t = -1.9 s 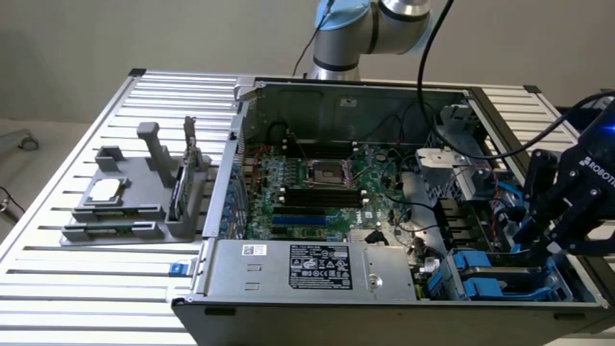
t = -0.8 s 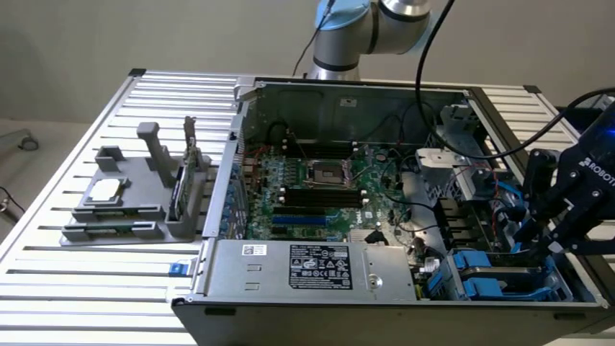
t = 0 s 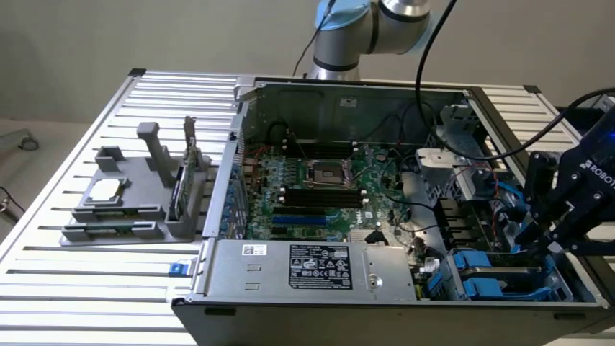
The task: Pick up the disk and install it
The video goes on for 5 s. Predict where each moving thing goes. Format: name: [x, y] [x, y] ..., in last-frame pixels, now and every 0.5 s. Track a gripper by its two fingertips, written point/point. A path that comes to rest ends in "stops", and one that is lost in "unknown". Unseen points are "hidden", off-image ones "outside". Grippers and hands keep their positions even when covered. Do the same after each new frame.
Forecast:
gripper: [529, 259]/[517, 244] [525, 255]/[521, 250] [524, 255]/[520, 250] [520, 255]/[516, 250] [519, 255]/[516, 250] [518, 256]/[514, 251] [515, 257]/[511, 252] stops

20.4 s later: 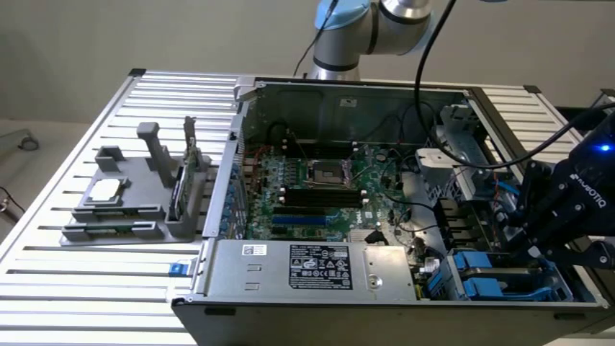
gripper: [511, 260]/[508, 255] [511, 262]/[508, 256] [512, 263]/[509, 258] [514, 267]/[507, 254] [518, 273]/[505, 247] [521, 270]/[508, 244] [525, 269]/[512, 242] [527, 270]/[512, 243] [522, 271]/[508, 244] [512, 270]/[498, 242] [502, 264]/[489, 237]

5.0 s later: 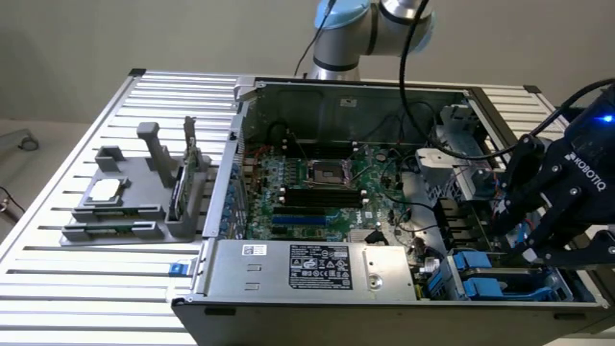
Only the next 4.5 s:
gripper: [502, 264]/[489, 237] [496, 250]/[484, 223] [490, 230]/[478, 206] [489, 223]/[477, 199] [493, 223]/[481, 199] [498, 223]/[486, 200] [502, 225]/[490, 202] [506, 227]/[493, 204] [510, 228]/[496, 205] [513, 229]/[499, 206]

